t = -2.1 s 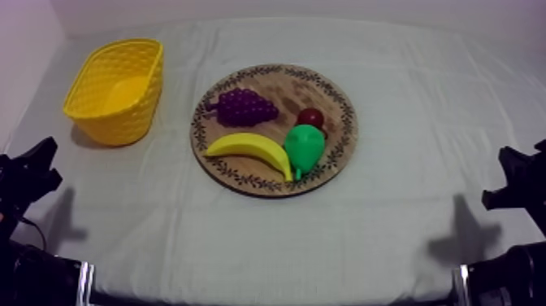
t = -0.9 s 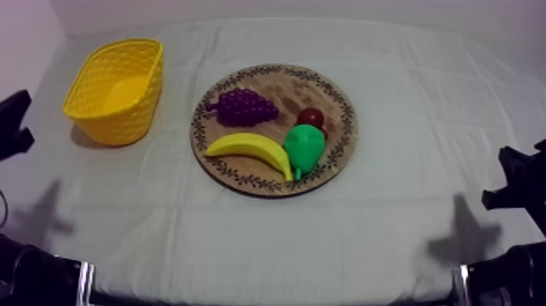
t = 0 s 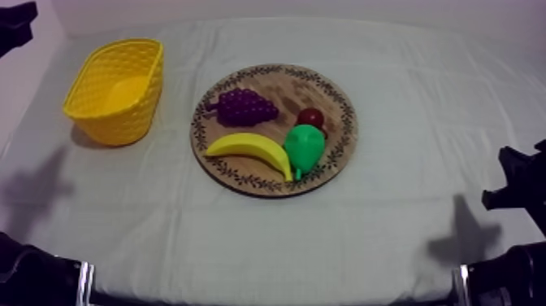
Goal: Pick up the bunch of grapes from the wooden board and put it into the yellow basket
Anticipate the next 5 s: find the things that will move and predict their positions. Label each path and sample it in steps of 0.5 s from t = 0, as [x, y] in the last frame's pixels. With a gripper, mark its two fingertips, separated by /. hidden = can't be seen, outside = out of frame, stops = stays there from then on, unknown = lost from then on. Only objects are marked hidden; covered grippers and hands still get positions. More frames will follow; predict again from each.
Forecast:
robot's left gripper: [35, 13]/[35, 13] outside outside outside outside outside [219, 30]/[219, 30] [224, 43]/[224, 43] [218, 33]/[227, 81] [222, 42]/[234, 95] [243, 67]/[253, 116]

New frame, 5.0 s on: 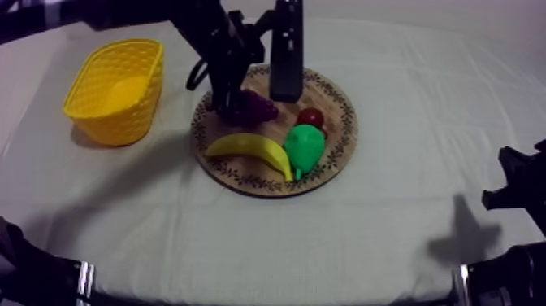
purple grape bunch: [244, 107] [244, 107] [245, 106] [243, 105] [239, 96] [240, 86] [210, 61] [181, 36] [132, 40] [106, 37] [104, 67]
robot's left gripper: [243, 67]/[253, 116] [248, 83]/[259, 125] [242, 91]/[255, 129] [242, 95]/[254, 127] [235, 86]/[248, 116] [241, 84]/[258, 118] [244, 66]/[272, 105] [182, 24]/[217, 46] [120, 42]/[156, 50] [91, 34]/[126, 35] [94, 69]/[126, 70]

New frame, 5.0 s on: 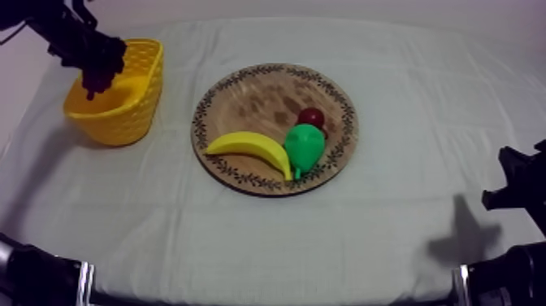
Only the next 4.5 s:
purple grape bunch: [104, 67] [110, 83] [114, 83] [119, 90] [125, 97] stops
robot's left gripper: [94, 69]/[126, 70] [101, 85]/[132, 86] [107, 87]/[137, 88] [108, 88]/[139, 88] [103, 83]/[141, 81] [84, 79]/[110, 75] [68, 112]/[83, 111] [69, 172]/[77, 173] [67, 160]/[68, 160] [61, 150]/[62, 150]

